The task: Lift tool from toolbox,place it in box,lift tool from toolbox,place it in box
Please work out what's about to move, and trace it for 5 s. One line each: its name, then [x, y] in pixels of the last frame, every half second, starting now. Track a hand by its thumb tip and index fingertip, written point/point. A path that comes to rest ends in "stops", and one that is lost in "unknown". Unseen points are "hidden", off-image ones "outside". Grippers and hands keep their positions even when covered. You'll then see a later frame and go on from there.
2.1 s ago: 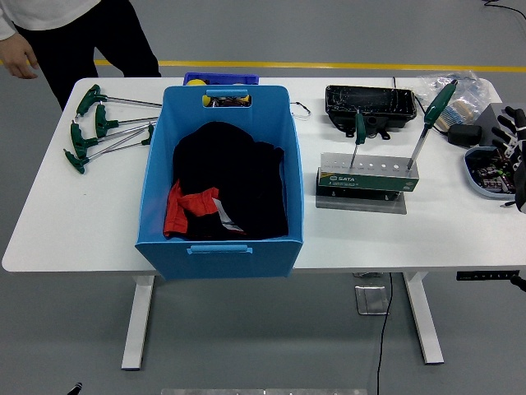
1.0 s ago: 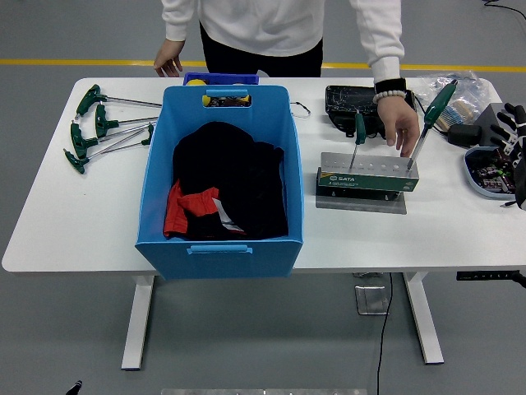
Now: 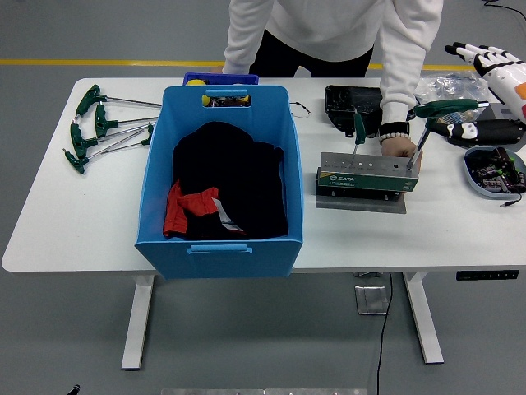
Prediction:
large green T-handle hex key: [434, 128] [433, 128] [432, 129] [432, 129] [432, 129] [431, 130] [429, 130] [428, 129] [427, 130] [427, 129] [422, 131]
right robot hand: [427, 124]/[445, 48] [408, 126]/[413, 66] [407, 125]/[411, 84] [409, 132]/[416, 98] [405, 129]/[417, 100] [401, 131]/[416, 101] [404, 131]/[420, 103] [405, 129]/[421, 103] [402, 129]/[418, 102] [403, 120]/[420, 98] [404, 122]/[423, 100]
left robot hand: [78, 386]/[84, 393] [77, 383]/[82, 393] [77, 377]/[80, 393] [78, 372]/[79, 393] [78, 369]/[78, 393] [78, 369]/[77, 393] [78, 366]/[78, 392] [78, 364]/[78, 389] stops

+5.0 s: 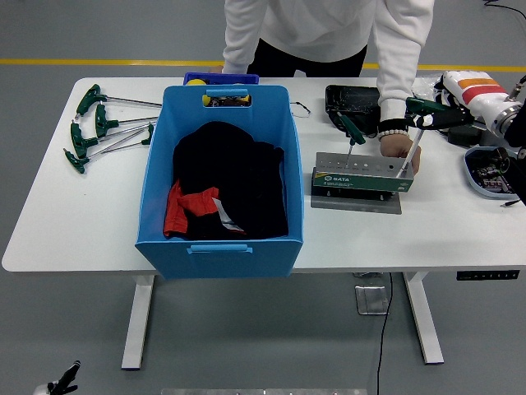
large green T-handle hex key: [422, 131] [424, 130] [424, 131] [424, 131] [424, 131] [423, 132] [424, 132] [424, 131] [426, 128] [430, 122] [436, 110]
right robot hand: [404, 122]/[423, 100] [409, 128]/[413, 113] [407, 132]/[411, 115] [405, 132]/[409, 117] [405, 130]/[409, 116] [403, 132]/[409, 118] [404, 129]/[410, 118] [404, 126]/[411, 117] [407, 117]/[414, 111] [412, 114]/[419, 105] [422, 101]/[429, 91]
left robot hand: [78, 361]/[78, 387] [77, 366]/[76, 392] [77, 369]/[76, 393] [76, 369]/[75, 393] [75, 370]/[75, 393] [74, 373]/[74, 393] [72, 374]/[73, 393] [71, 378]/[72, 393] [70, 377]/[72, 393] [70, 377]/[72, 393] [68, 382]/[69, 393]

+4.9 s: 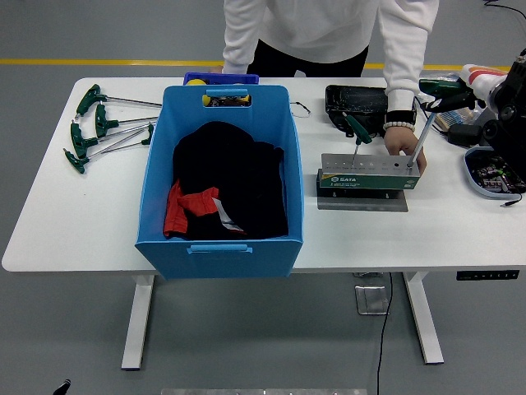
large green T-handle hex key: [435, 114] [440, 95] [432, 64] [363, 12] [231, 51] [204, 127] [228, 192] [231, 197] stops
right robot hand: [421, 106]/[427, 95] [428, 81]/[436, 72] [431, 59]/[439, 49] outside [214, 31]/[225, 22] [183, 108]/[196, 93] [204, 132]/[218, 109] [247, 128]/[261, 103] [329, 126]/[346, 100] [344, 136]/[356, 99] [340, 154]/[350, 122]
human hand on the right: [394, 160]/[420, 174] [395, 157]/[420, 170] [385, 154]/[405, 161] [338, 153]/[351, 163] [332, 156]/[348, 165] stops

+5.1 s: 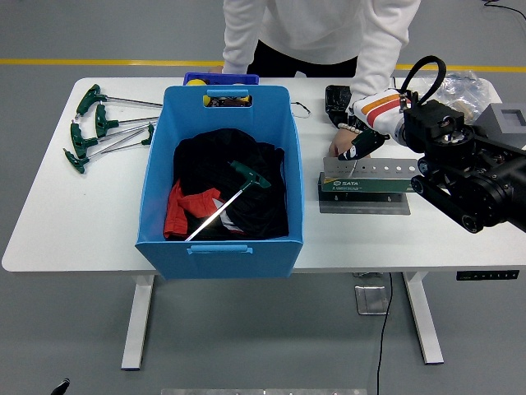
small green T-handle hex key: [358, 148] [357, 149] [358, 151] [362, 152] [363, 152] [365, 147] [365, 124] [323, 94] [244, 115] [223, 225] [226, 230]
right robot hand: [339, 158]/[348, 128] [335, 166]/[350, 140] [339, 171]/[354, 143] [343, 174]/[358, 146] [343, 173]/[359, 144] [343, 156]/[359, 133] [343, 122]/[357, 103] [298, 99]/[312, 72] [218, 121]/[227, 84] [205, 198]/[178, 149] [238, 167]/[212, 105]
human hand on the left: [211, 74]/[201, 77] [211, 74]/[201, 77] [211, 74]/[201, 77] [211, 74]/[201, 77] [211, 74]/[201, 77] [211, 74]/[201, 77] [212, 74]/[202, 77] [210, 50]/[201, 53] [201, 2]/[196, 6] outside outside
human hand on the right: [331, 159]/[348, 166] [331, 159]/[348, 166] [331, 159]/[348, 166] [334, 159]/[350, 167] [334, 161]/[351, 168] [334, 162]/[352, 169] [335, 161]/[351, 168] [323, 120]/[337, 128] [282, 37]/[294, 45] [206, 26]/[219, 22] outside

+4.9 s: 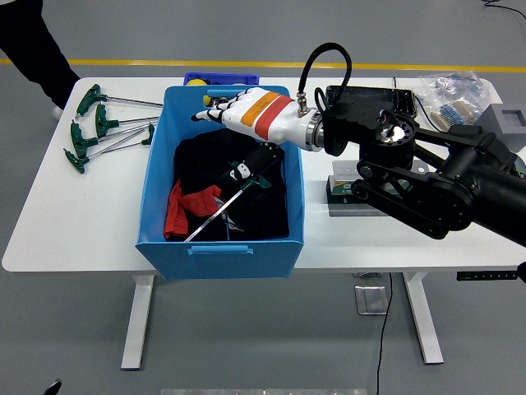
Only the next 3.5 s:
right robot hand: [222, 179]/[192, 118] [305, 123]/[299, 59] [394, 91]/[408, 42] [463, 117]/[458, 92] [486, 144]/[472, 122] [477, 142]/[464, 120] [453, 62]/[442, 53] [511, 58]/[485, 7]
left robot hand: [59, 380]/[62, 393] [63, 377]/[65, 393] [69, 380]/[71, 393] [75, 382]/[76, 393] [81, 379]/[80, 393] [79, 383]/[80, 393] [84, 376]/[81, 393] [86, 366]/[83, 391]

